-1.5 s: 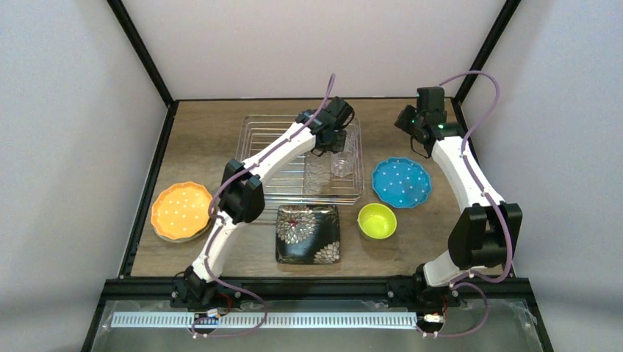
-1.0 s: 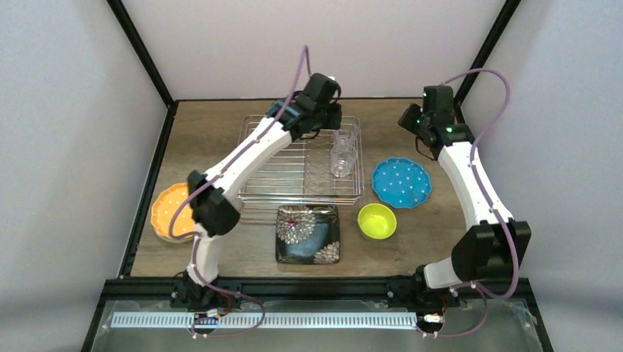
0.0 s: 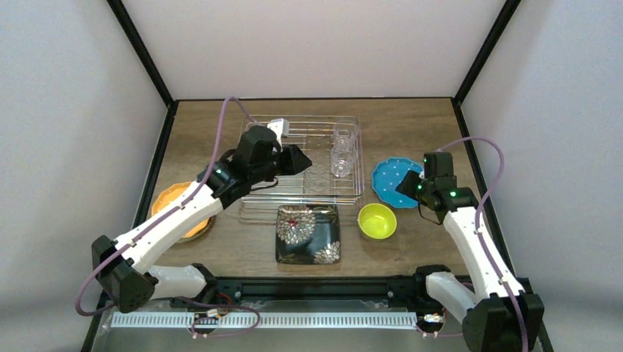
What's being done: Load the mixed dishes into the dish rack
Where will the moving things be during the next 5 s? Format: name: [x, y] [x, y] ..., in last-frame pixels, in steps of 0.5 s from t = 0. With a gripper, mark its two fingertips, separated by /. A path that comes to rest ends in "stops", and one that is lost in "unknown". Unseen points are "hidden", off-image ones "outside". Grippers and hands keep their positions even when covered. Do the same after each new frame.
lime green bowl: [377, 222] [377, 222] [377, 222] [375, 221] [373, 217] [372, 213] [374, 212] [375, 209] [377, 207] [379, 202] [376, 188]
left gripper: [311, 160]/[311, 165] [313, 163]/[312, 168] [315, 165]/[313, 170] [315, 166]/[313, 171] [316, 167]/[314, 172] [316, 167]/[315, 172] [317, 167]/[316, 172] [317, 168]/[316, 173] [317, 168]/[316, 173] [319, 170]/[317, 175] [324, 172]/[323, 177]
right gripper: [396, 188]/[402, 193] [392, 199]/[398, 204] [387, 210]/[394, 215] [386, 215]/[392, 219] [387, 215]/[391, 219] [388, 214]/[392, 218] [389, 213]/[393, 217] [391, 212]/[395, 215] [392, 210]/[396, 214] [394, 205]/[398, 209] [391, 193]/[395, 197]

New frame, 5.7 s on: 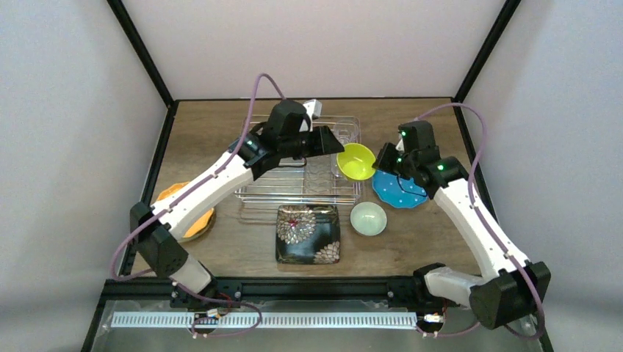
lime green bowl: [356, 161] [347, 154] [340, 151] [332, 148] [328, 149] [324, 144] [320, 136] [308, 123] [306, 129] [306, 126] [307, 124]
left gripper: [344, 147]/[343, 153] [335, 148]/[335, 155] [329, 147]/[329, 154] [323, 146]/[322, 152] [319, 149]/[318, 155] [314, 147]/[313, 153] [310, 142]/[311, 147] [298, 130]/[302, 134] [295, 130]/[300, 133] [293, 127]/[298, 129] [294, 125]/[299, 127]
right gripper: [373, 165]/[377, 168] [363, 156]/[367, 160] [355, 151]/[359, 155] [348, 147]/[352, 151] [343, 148]/[347, 152] [339, 146]/[342, 151] [336, 142]/[338, 148] [340, 142]/[342, 147] [345, 149]/[347, 154] [347, 161]/[350, 166] [350, 166]/[353, 172]

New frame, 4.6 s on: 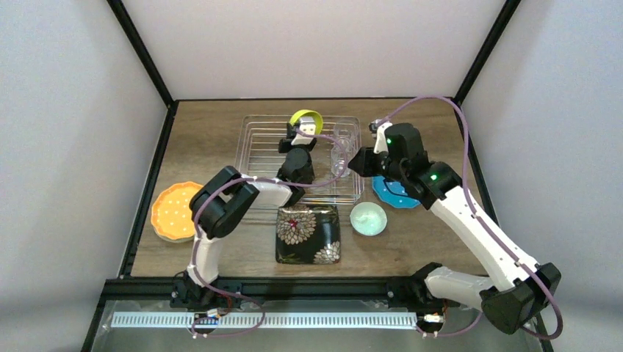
lime green bowl: [306, 124] [308, 123] [311, 119] [317, 121] stops
left gripper: [293, 126]/[298, 128] [294, 124]/[299, 126] [296, 119]/[301, 121] [304, 118]/[308, 121] [304, 118]/[308, 121] [305, 119]/[308, 121] [304, 120]/[309, 122] stops

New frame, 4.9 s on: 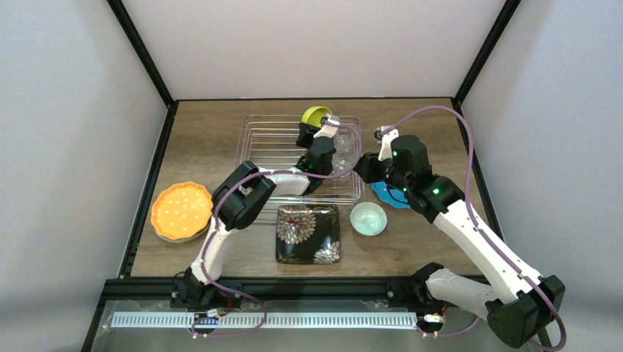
right gripper: [353, 166]/[355, 172] [353, 166]/[355, 172] [353, 166]/[355, 172] [354, 168]/[357, 174] [356, 173]/[359, 179] [357, 178]/[360, 184] [357, 181]/[360, 187] [358, 181]/[361, 187] [357, 180]/[360, 186] [357, 180]/[360, 186] [356, 173]/[359, 179]

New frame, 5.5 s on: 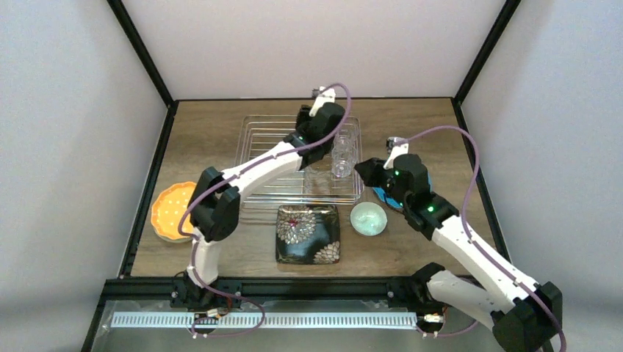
left gripper: [301, 110]/[312, 112] [298, 107]/[306, 114] [296, 105]/[299, 116] [294, 104]/[295, 118] [294, 108]/[294, 122] [287, 124]/[288, 137] [280, 140]/[282, 152] [277, 155]/[278, 166] [275, 170]/[275, 180] [274, 184]/[273, 194] [275, 194]/[272, 204]
right gripper: [354, 165]/[357, 171] [352, 147]/[355, 153] [349, 129]/[353, 134] [350, 118]/[354, 124] [355, 120]/[359, 124] [357, 128]/[360, 133] [359, 137]/[362, 142] stops

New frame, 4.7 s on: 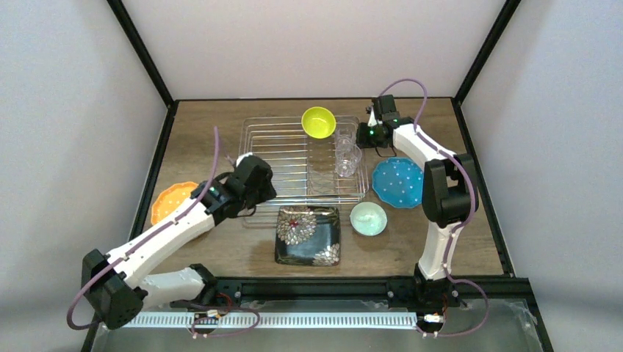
lime green bowl: [318, 123] [318, 123] [318, 123] [323, 120] [329, 116] [335, 112] [341, 109] [345, 110] [349, 110] stops
wire dish rack: [303, 161] [303, 161] [304, 161] [306, 158] [308, 152] [311, 146] [314, 139] [315, 136] [317, 134] stops
clear drinking glass: [345, 138] [345, 138] [345, 138] [349, 136] [353, 134] [357, 132] [360, 131] [361, 132] [362, 133] hidden hidden
left gripper: [274, 190]/[272, 199] [276, 198]/[272, 207] [280, 199]/[276, 207] [283, 194]/[279, 200] [283, 183]/[279, 189] [280, 168]/[276, 174] [278, 155]/[274, 161] [277, 149]/[273, 154] [278, 142]/[274, 148] [280, 136]/[276, 142] [279, 132]/[275, 138]

